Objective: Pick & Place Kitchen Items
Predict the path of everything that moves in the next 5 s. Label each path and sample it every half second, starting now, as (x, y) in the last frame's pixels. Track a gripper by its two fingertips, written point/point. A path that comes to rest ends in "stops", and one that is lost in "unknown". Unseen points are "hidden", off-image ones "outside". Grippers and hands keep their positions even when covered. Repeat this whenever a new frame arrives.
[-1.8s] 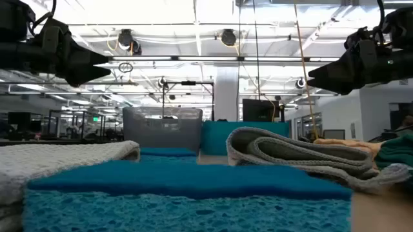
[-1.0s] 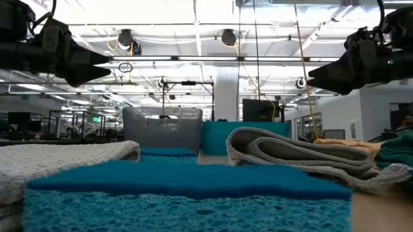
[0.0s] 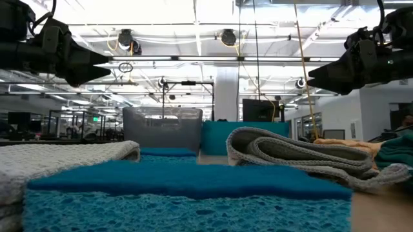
robot's left gripper: (111, 72)/(109, 60) (111, 72)/(109, 60) (111, 72)/(109, 60) (111, 72)/(109, 60) (111, 71)/(109, 60) (111, 73)/(109, 57) (110, 80)/(110, 62) (99, 66)/(85, 35) (55, 126)/(30, 102) (31, 157)/outside (31, 167)/outside

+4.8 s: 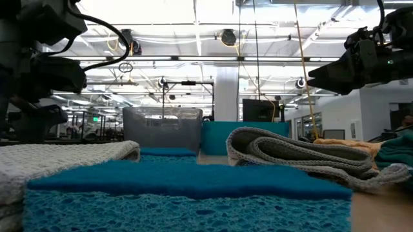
blue sponge: hidden hidden (28, 130) (83, 82) (139, 72) (177, 102) (173, 124) hidden hidden hidden hidden
robot's left gripper: (31, 167)/outside (33, 166)/(19, 165) (43, 157)/(43, 157) (103, 78)/(103, 78) (160, 61)/(160, 61) (180, 98)/(180, 99) (178, 107)/(178, 115) (174, 81)/(179, 91) (146, 65)/(139, 54) (95, 109)/(75, 98) (105, 134)/(84, 125)

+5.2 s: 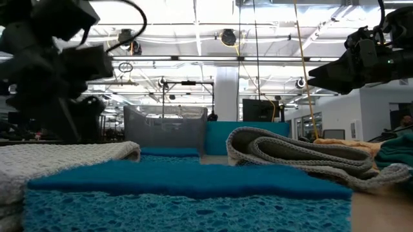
blue sponge: hidden hidden (102, 133) (119, 96) (154, 59) (169, 71) (174, 101) hidden hidden hidden hidden
robot's left gripper: (103, 150)/(78, 145) (98, 162)/(76, 164) (75, 166)/(67, 165) (93, 116)/(90, 115) (155, 53)/(155, 52) (164, 83)/(167, 82) (172, 111)/(173, 110) (169, 120)/(175, 118) (168, 122)/(178, 118) (178, 96)/(187, 92) (190, 41)/(192, 28)

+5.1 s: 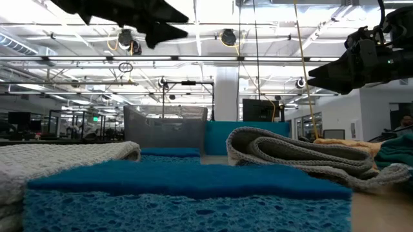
blue sponge: (188, 201) (188, 201) (188, 201) (188, 201) (188, 201) (188, 201) (188, 201) (188, 201) (188, 201) (191, 184) (190, 180)
folded gray dishcloth: (306, 160) (306, 160) (306, 160) (306, 160) (306, 160) (306, 160) (306, 160) (306, 160) (306, 160) (298, 158) (289, 160)
robot's left gripper: (187, 33)/(187, 19) (131, 24)/(128, 9) (109, 50)/(106, 38) (105, 54)/(99, 41) (107, 55)/(102, 42) (107, 57)/(103, 45) (108, 57)/(104, 44) stops
robot's right gripper: (311, 77)/(310, 85) (311, 77)/(310, 85) (311, 77)/(310, 85) (311, 77)/(310, 85) (310, 68)/(308, 76) outside/(326, 2) outside outside (209, 20)/(189, 85) (223, 126)/(206, 146) (216, 114)/(207, 126)

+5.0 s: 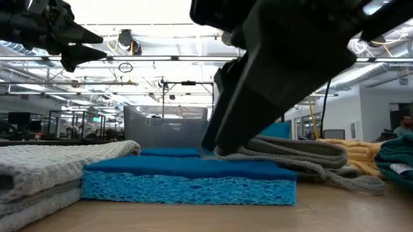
blue sponge: (190, 180) (189, 178) (158, 169) (181, 179) (234, 182) (231, 182) (232, 172) (236, 132) (240, 93) (240, 54) (226, 41)
folded gray dishcloth: (289, 160) (292, 160) (292, 155) (301, 162) (304, 162) stops
robot's left gripper: (108, 56)/(104, 41) (108, 56)/(104, 42) (108, 55)/(104, 42) (108, 55)/(104, 42) (109, 52)/(105, 38) (109, 52)/(105, 38) (109, 52)/(105, 38) (110, 46)/(107, 32) (111, 45)/(110, 30) (146, 38)/(146, 27) (176, 31)/(178, 21)
robot's right gripper: (216, 114)/(207, 126) (223, 157)/(214, 158) (190, 125)/(188, 127) (223, 148)/(219, 149) (206, 79)/(200, 109) (211, 149)/(204, 160) (199, 134)/(199, 135) outside (237, 34)/(237, 34) (244, 50)/(244, 50) (233, 32)/(233, 32)

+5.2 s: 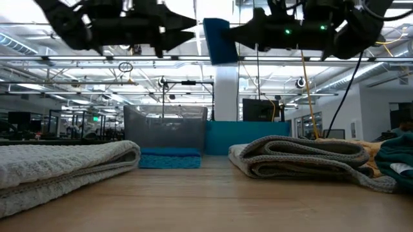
blue sponge: (220, 41) (217, 22) (215, 42) (215, 53) (212, 60) (194, 82) (178, 103) (175, 117) (175, 123) (177, 121) (179, 115)
robot's left gripper: (197, 33)/(199, 21) (210, 37)/(213, 26) (210, 38)/(213, 27) (209, 42)/(211, 34) (210, 40)/(210, 39) (183, 55)/(183, 55) (181, 89)/(181, 89) (180, 105)/(180, 105) (180, 111)/(180, 110) (181, 115)/(182, 114) (183, 110)/(184, 110)
robot's right gripper: (227, 36)/(227, 36) (224, 20)/(224, 20) (220, 39)/(220, 39) (220, 46)/(220, 46) (220, 47)/(221, 47) (237, 35)/(242, 40) stops

